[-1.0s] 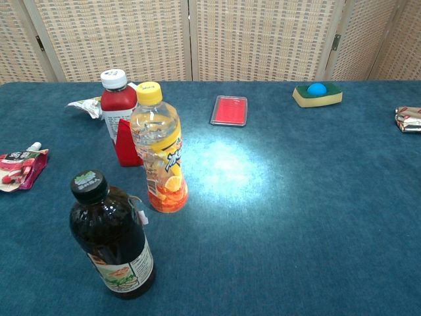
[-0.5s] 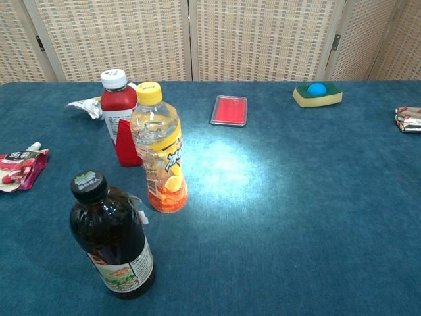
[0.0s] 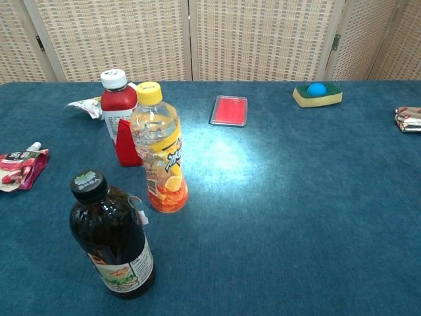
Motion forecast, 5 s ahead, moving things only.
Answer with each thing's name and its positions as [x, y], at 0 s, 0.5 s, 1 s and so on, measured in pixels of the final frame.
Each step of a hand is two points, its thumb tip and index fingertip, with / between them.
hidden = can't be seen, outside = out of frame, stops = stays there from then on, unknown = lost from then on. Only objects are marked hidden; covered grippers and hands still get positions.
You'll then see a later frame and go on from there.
iced tea bottle with yellow cap: [159, 149] [159, 149] [159, 149] [159, 149] [159, 149] [159, 149] [159, 149] [158, 149] [155, 150] [157, 147] [139, 140]
left robot hand: outside outside [11, 93]/[25, 41] [65, 101]/[97, 41] [105, 123]/[136, 63] [131, 140]/[158, 83] [145, 147]/[168, 95] [152, 152]/[171, 108] [153, 147]/[162, 107] [155, 145]/[164, 104] [135, 140]/[148, 98]

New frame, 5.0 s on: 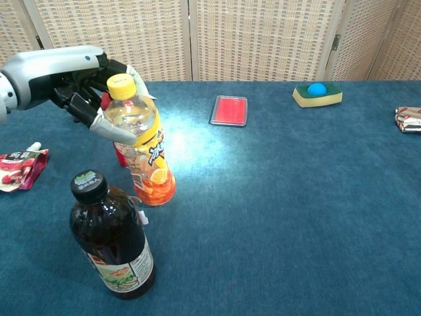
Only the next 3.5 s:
iced tea bottle with yellow cap: [139, 140] [134, 147] [122, 151] [122, 151] [125, 149] stops
left robot hand: [135, 140]/[148, 98] [126, 145]/[142, 103] [116, 148]/[129, 108] [115, 149]/[128, 108] [108, 141]/[130, 91] [83, 134]/[109, 63] [38, 128]/[64, 57] outside

